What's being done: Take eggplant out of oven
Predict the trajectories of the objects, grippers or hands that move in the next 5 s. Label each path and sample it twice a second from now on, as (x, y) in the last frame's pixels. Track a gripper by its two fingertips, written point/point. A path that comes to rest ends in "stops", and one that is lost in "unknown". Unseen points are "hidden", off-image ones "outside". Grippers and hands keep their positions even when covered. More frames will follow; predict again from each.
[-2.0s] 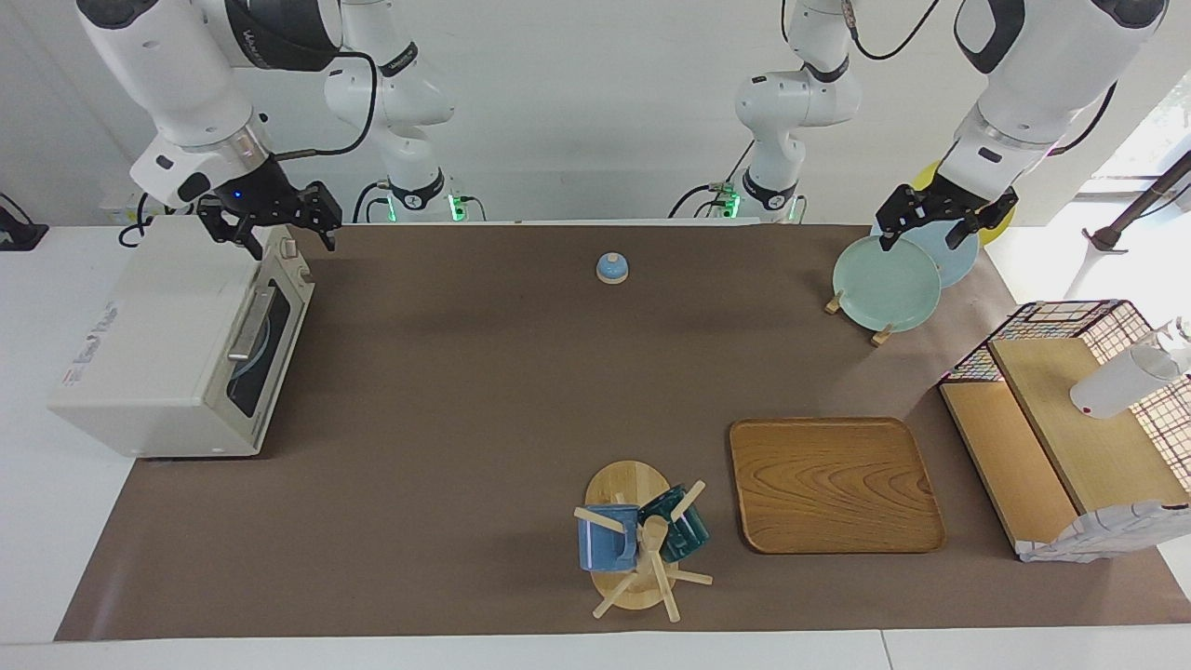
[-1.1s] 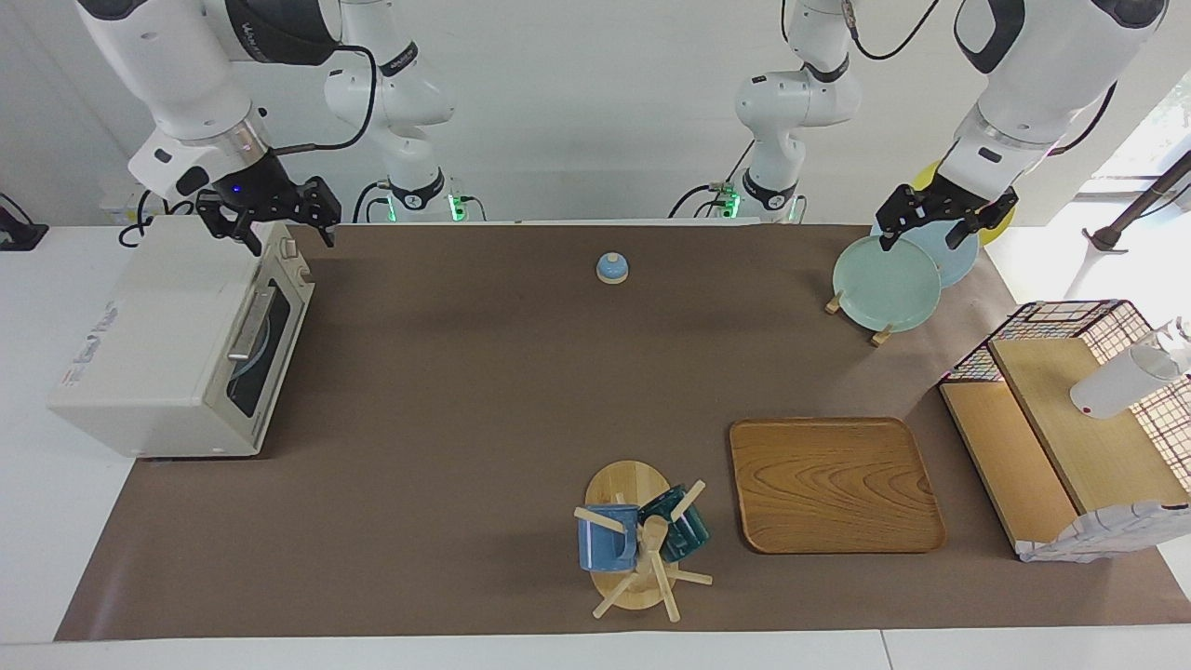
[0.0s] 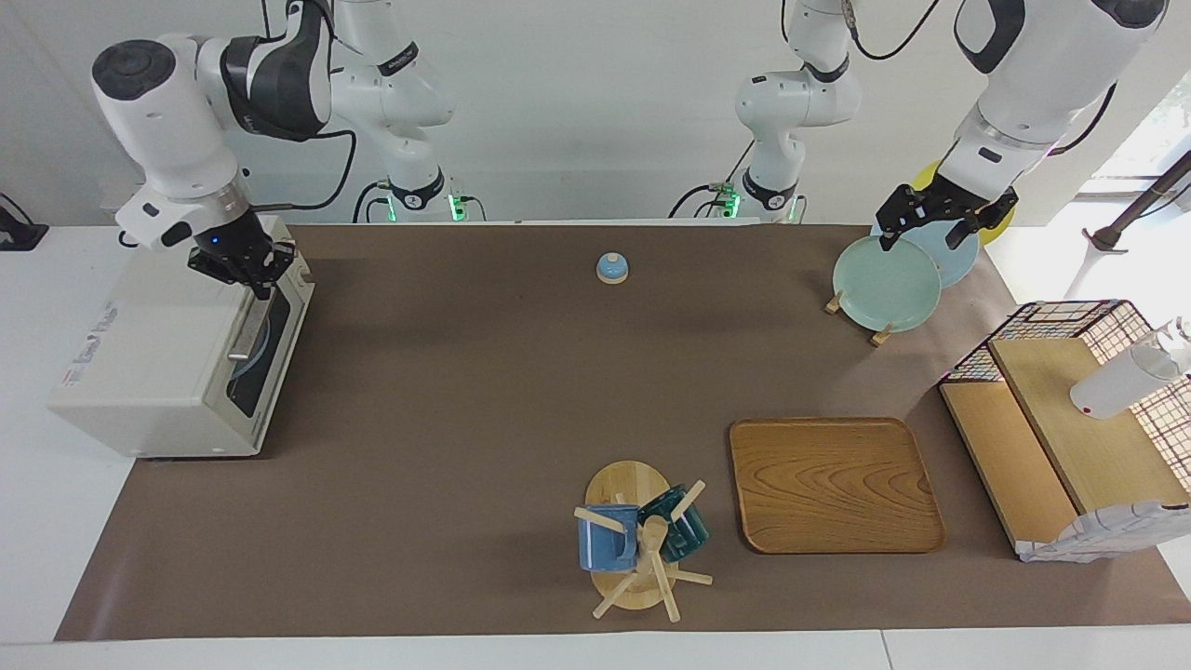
toaster oven door: (266, 348) (266, 348) (268, 348) (291, 357) (312, 367) (319, 371) stops
dark purple eggplant: hidden hidden hidden (244, 344) (251, 345) (257, 347) (270, 349) stops
robot's left gripper: (889, 245)/(950, 243) (889, 245)/(950, 243) (889, 245)/(950, 243) (889, 245)/(950, 243) (889, 245)/(950, 243) (887, 245)/(948, 243) (888, 245)/(949, 242) (893, 250)/(955, 247) (903, 257)/(940, 255) (920, 258)/(921, 258) (905, 258)/(945, 255)
robot's right gripper: (252, 311)/(252, 311) (251, 321)/(252, 321) (264, 327)/(265, 327) (316, 343)/(316, 343) (365, 376)/(365, 376) (371, 379)/(372, 379) (384, 375)/(387, 375) (301, 352)/(331, 354) (309, 352)/(331, 354) (315, 354)/(337, 355) (326, 349)/(328, 349)

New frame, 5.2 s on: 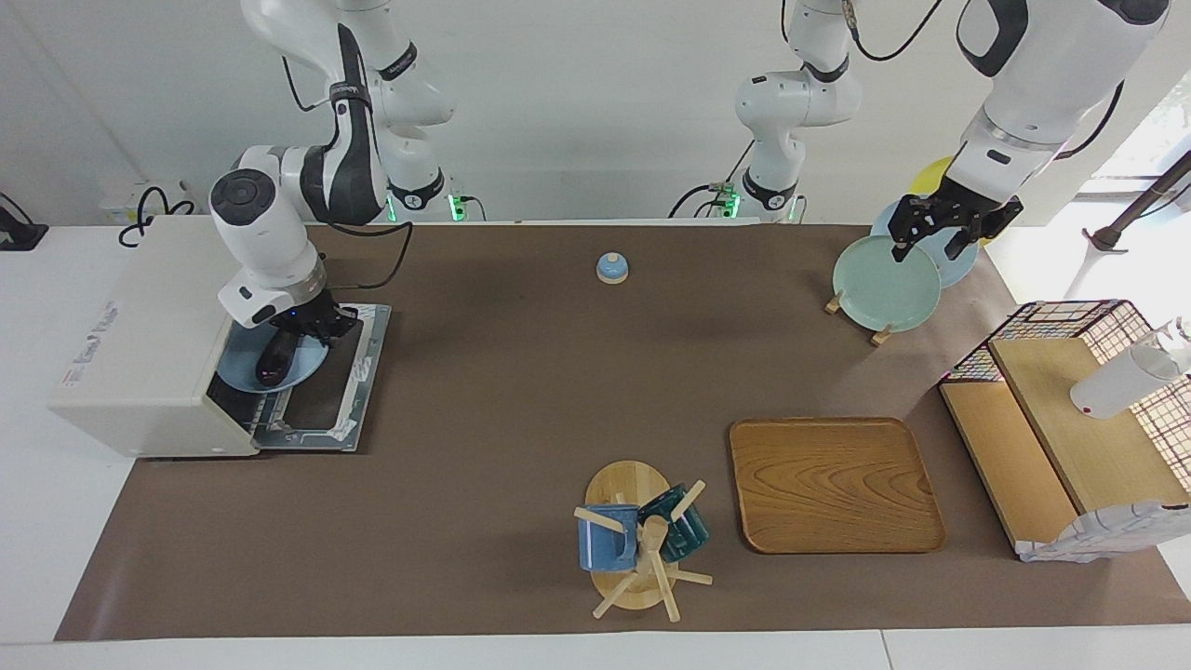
toaster oven door: (324, 376) (324, 376) (324, 376) (324, 376) (324, 376) (324, 376) (324, 376) (323, 375) (320, 372) (300, 362) (267, 348)
light blue plate: (272, 348) (418, 337) (546, 340) (601, 357) (616, 365) stops
dark purple eggplant: (281, 348) (406, 337) (521, 340) (577, 357) (603, 363) (624, 366) (607, 363) (608, 363) (608, 363) (611, 364) (635, 368)
robot's left gripper: (899, 255)/(955, 252) (898, 254)/(960, 251) (898, 254)/(960, 251) (907, 259)/(944, 257) (898, 255)/(959, 251) (882, 258)/(942, 258) (744, 289)/(800, 296) (617, 322)/(668, 329) (588, 359)/(634, 366) (594, 365)/(629, 369) (617, 372)/(635, 374)
robot's right gripper: (330, 341)/(333, 341) (474, 323)/(476, 323) (601, 344)/(603, 344) (655, 361)/(657, 362) (664, 364)/(685, 366) (526, 356)/(526, 356) (410, 379)/(411, 379) (385, 384)/(386, 385) (371, 381)/(371, 381) (273, 331)/(274, 331) (256, 312)/(257, 312)

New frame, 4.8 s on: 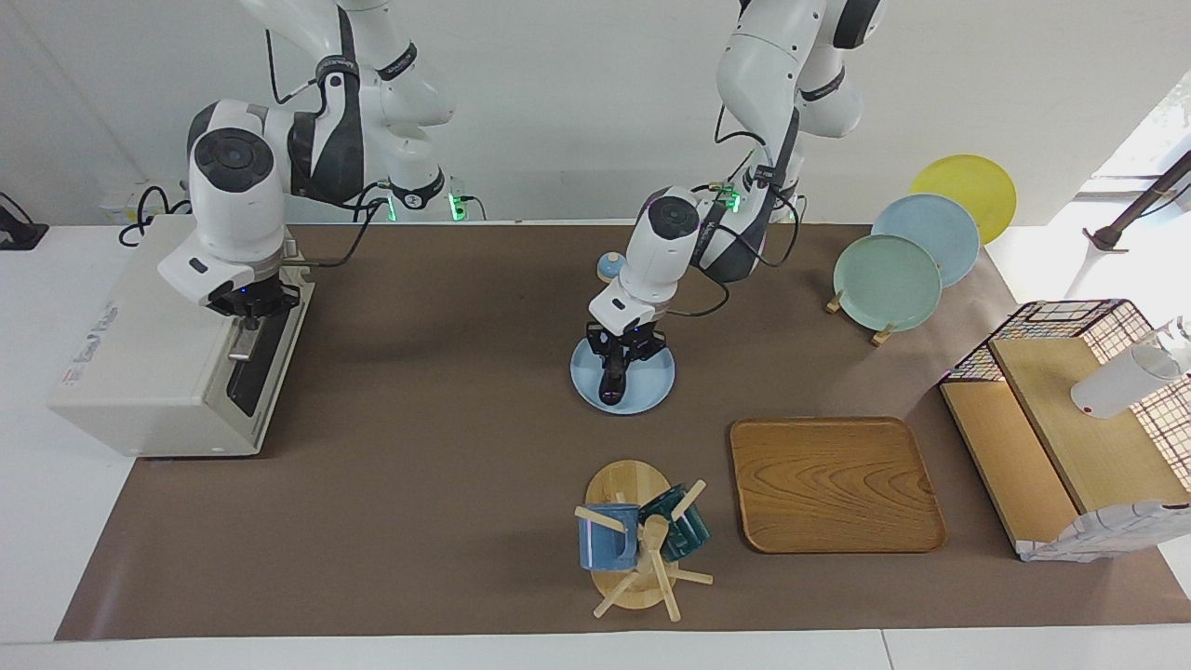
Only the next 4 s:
dark purple eggplant: (614, 365) (684, 378) (793, 408) (828, 456) (844, 480) stops
robot's left gripper: (604, 370)/(622, 372) (695, 376)/(714, 375) (823, 412)/(842, 411) (838, 473)/(856, 471) (834, 477)/(856, 475) (841, 464)/(893, 459) (894, 350)/(950, 342) (901, 245)/(959, 237) (880, 237)/(936, 228)
robot's right gripper: (249, 325)/(250, 325) (281, 277)/(287, 277) (278, 265)/(334, 260) (275, 256)/(344, 251) (270, 256)/(339, 252) (258, 254)/(327, 251) (253, 249)/(323, 246) stops

